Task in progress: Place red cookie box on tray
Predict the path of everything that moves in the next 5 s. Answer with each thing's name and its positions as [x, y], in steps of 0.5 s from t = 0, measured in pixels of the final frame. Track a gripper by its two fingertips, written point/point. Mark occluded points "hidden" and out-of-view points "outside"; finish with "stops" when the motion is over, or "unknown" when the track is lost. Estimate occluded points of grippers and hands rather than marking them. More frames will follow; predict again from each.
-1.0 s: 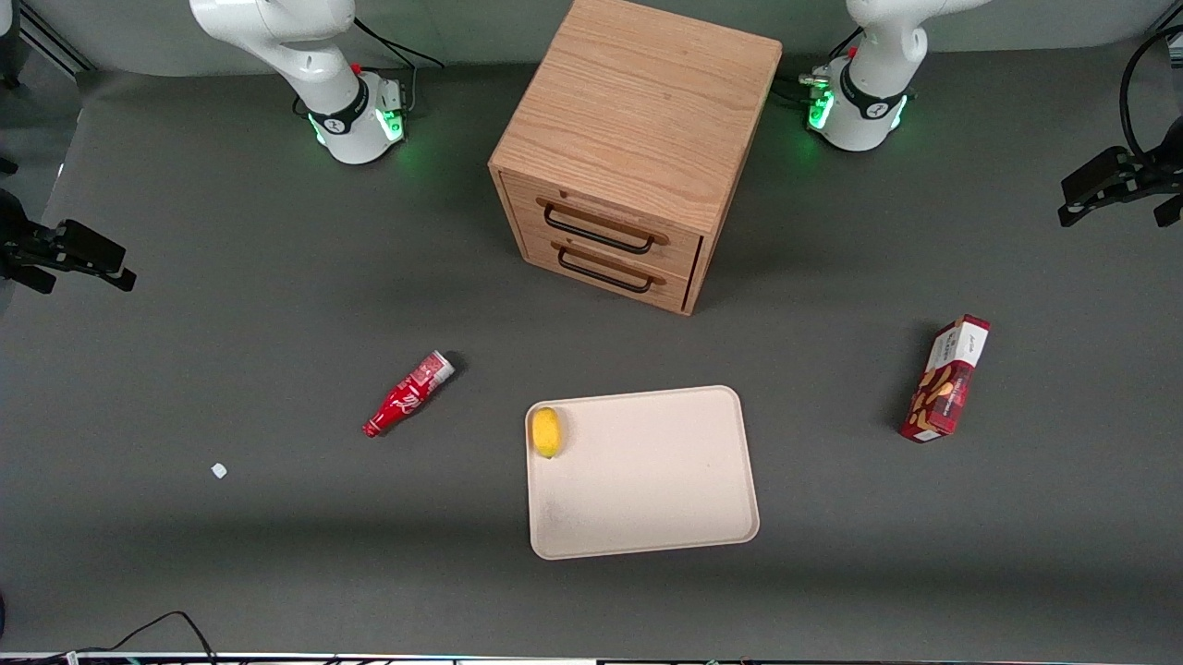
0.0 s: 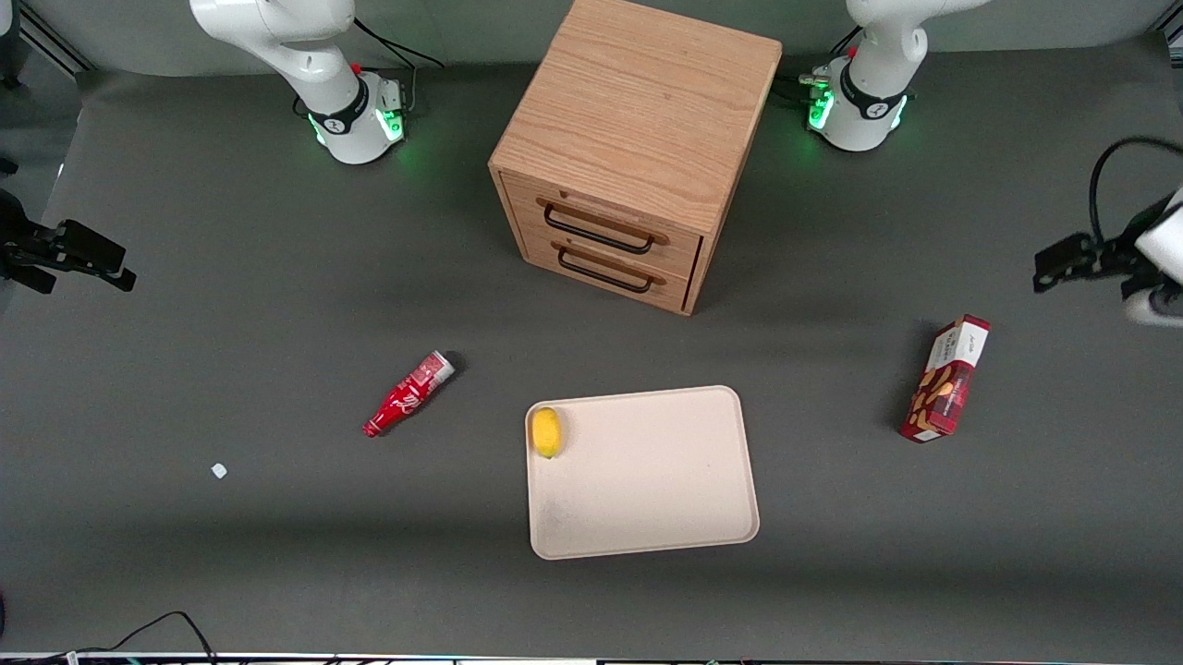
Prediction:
red cookie box: [946, 379] [946, 379] [946, 379] [946, 379] [946, 379] [948, 379] [974, 382] [961, 381] [866, 404] [759, 438] [729, 446]
gripper: [1036, 290]/[1117, 297] [983, 359]/[1051, 371] [939, 372]/[997, 388] [923, 375]/[977, 392] [926, 377]/[963, 388] [936, 381]/[947, 384] [968, 385]/[978, 388] [961, 387]/[972, 390] [870, 403]/[882, 404] [739, 449]/[749, 448] [722, 453]/[731, 452]

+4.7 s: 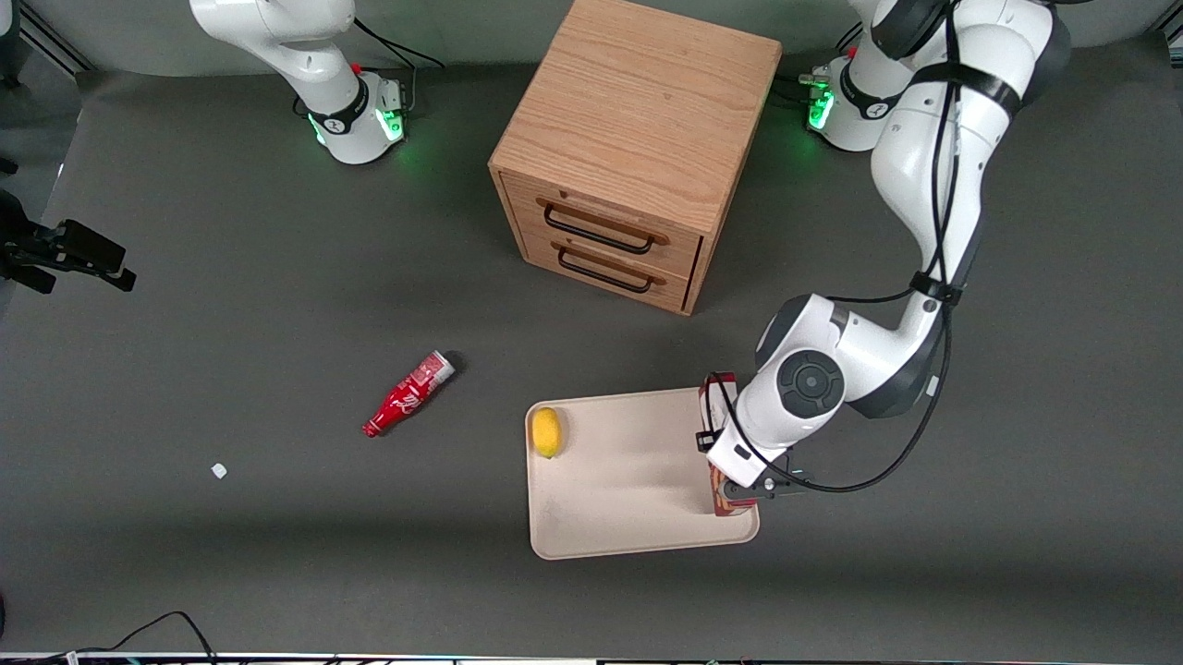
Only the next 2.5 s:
gripper: [722, 449]/[731, 448] [725, 454]/[733, 453] [716, 458]/[751, 454] [710, 466]/[762, 459] [774, 461]/[833, 448] [950, 375]/[1021, 365]

